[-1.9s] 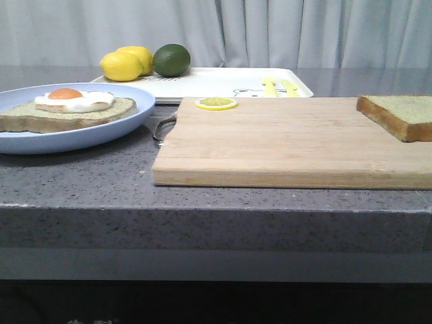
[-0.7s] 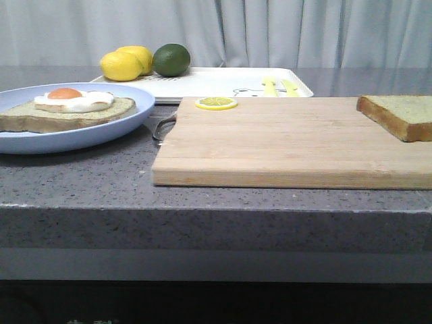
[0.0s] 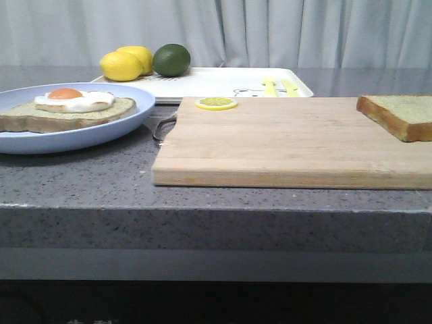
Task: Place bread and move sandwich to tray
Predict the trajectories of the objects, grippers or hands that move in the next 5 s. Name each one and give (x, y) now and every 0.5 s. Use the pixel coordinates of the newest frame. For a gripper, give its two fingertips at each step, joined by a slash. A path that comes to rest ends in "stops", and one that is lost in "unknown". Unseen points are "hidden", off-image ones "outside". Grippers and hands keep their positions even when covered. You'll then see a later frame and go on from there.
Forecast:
bread slice: (406, 117) (406, 117) (406, 117) (406, 117) (406, 117) (406, 117) (402, 111) (406, 85) (222, 5) (120, 26) (93, 46)
robot's right gripper: outside outside outside outside outside outside outside outside outside outside (106, 3)/(109, 11)

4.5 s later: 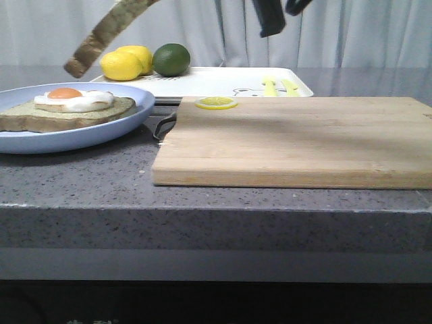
bread slice: (116, 27) (92, 47) (68, 66) (49, 83) (53, 83) (56, 84) (59, 85) stops
robot's right gripper: outside (106, 5)/(110, 14) (113, 54)/(116, 61) (100, 50)/(114, 77) outside/(182, 38) outside outside outside stops

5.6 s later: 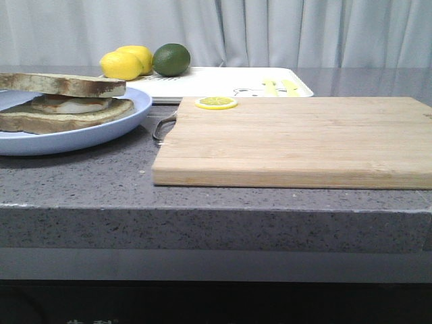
bread slice: (60, 84) (86, 23) (153, 4) (168, 32) (172, 54) stops
blue plate: (61, 120) (89, 63) (154, 25) (168, 58) (169, 79) stops
bread slice: (63, 117) (93, 61) (162, 25) (174, 55) (174, 77) stops
fried egg: (72, 103) (104, 47) (171, 13) (180, 46) (179, 69) stops
robot's left gripper: outside (1, 35)/(3, 33) (83, 16)/(84, 15) (105, 62)/(106, 61) (103, 70)/(114, 58) (83, 27)/(98, 14) outside outside outside outside outside

